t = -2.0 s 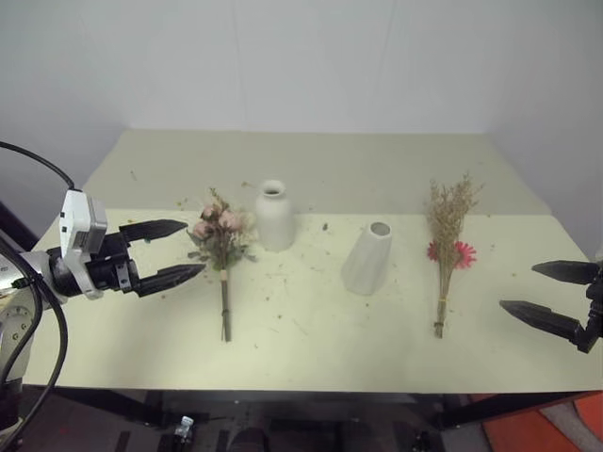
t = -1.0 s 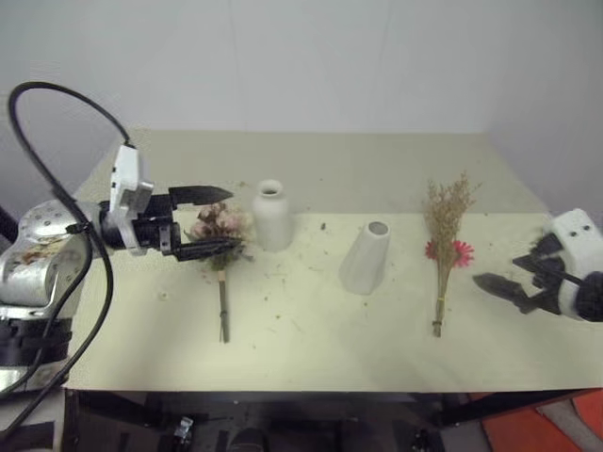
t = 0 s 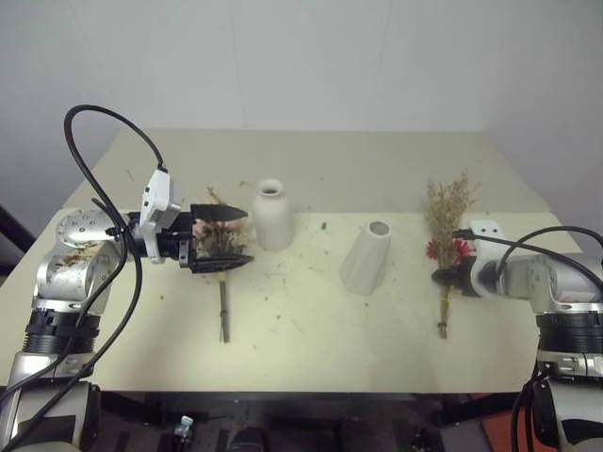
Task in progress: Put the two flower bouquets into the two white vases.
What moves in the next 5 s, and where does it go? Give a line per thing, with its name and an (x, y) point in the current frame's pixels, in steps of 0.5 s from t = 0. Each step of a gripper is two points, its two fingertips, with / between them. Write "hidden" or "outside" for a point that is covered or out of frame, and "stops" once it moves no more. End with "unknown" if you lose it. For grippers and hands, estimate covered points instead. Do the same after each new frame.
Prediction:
dried grass bouquet with red flowers: (449, 242) (447, 211) (484, 96) (463, 69) (441, 84) (436, 96) (426, 114) (412, 135) (394, 153) stops
left gripper: (249, 215)/(254, 258) (249, 214)/(255, 256) (241, 211)/(249, 255) (230, 217)/(239, 261) (223, 218)/(232, 260) (222, 214)/(231, 258) (219, 212)/(227, 257) (218, 211)/(227, 256) (217, 212)/(226, 256) (207, 229)/(223, 269) (222, 261)/(240, 271)
right gripper: (449, 274)/(432, 276) (454, 247)/(441, 248) (465, 138)/(455, 136) (435, 104)/(424, 102) (411, 131)/(401, 128) (403, 154)/(393, 151) (398, 174)/(378, 172) (405, 189)/(367, 192) (411, 210)/(368, 226) (420, 252)/(388, 281) (397, 258)/(378, 299)

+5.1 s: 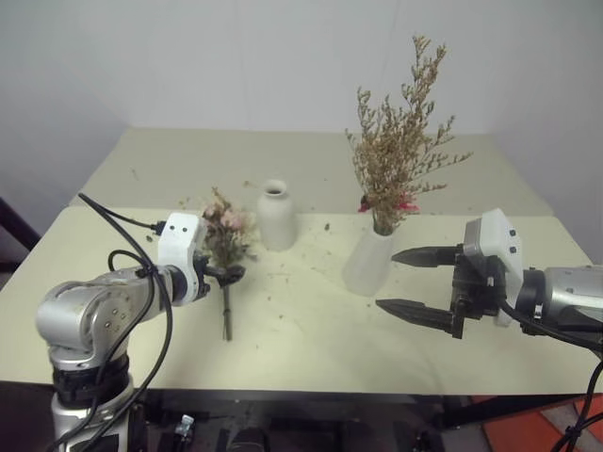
pink rose bouquet: (221, 250) (221, 250) (232, 247) (197, 190) (186, 93) (203, 43) (231, 56) (251, 69) (267, 81) (275, 85) (252, 110)
left gripper: (226, 268)/(245, 271) (221, 278)/(251, 278) (230, 271)/(243, 270) (196, 223)/(207, 225) (199, 126)/(209, 125) (222, 77)/(232, 74) (247, 97)/(258, 95) (262, 112)/(272, 112) (275, 132)/(285, 132) (271, 139)/(296, 142) (264, 162)/(292, 180)
right gripper: (391, 258)/(375, 301) (394, 257)/(381, 303) (397, 261)/(383, 306) (400, 262)/(383, 305) (392, 257)/(363, 291) (385, 252)/(348, 278) (387, 250)/(347, 274) (387, 253)/(348, 277) (391, 256)/(351, 280) stops

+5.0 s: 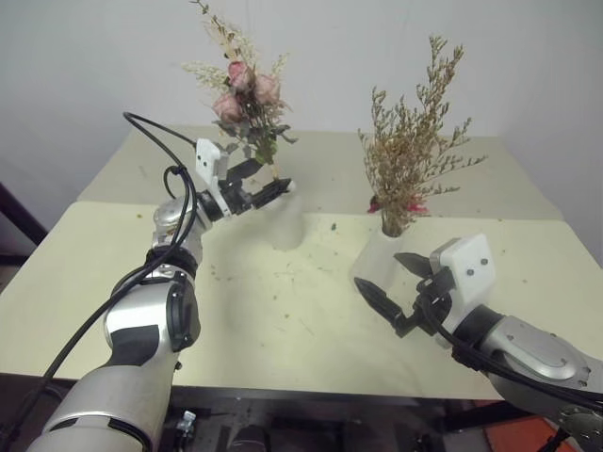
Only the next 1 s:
left gripper: (264, 162)/(292, 180) (245, 173)/(265, 202) (181, 202)/(189, 245)
right gripper: (394, 255)/(354, 278) (396, 256)/(356, 278) (426, 263)/(387, 288)

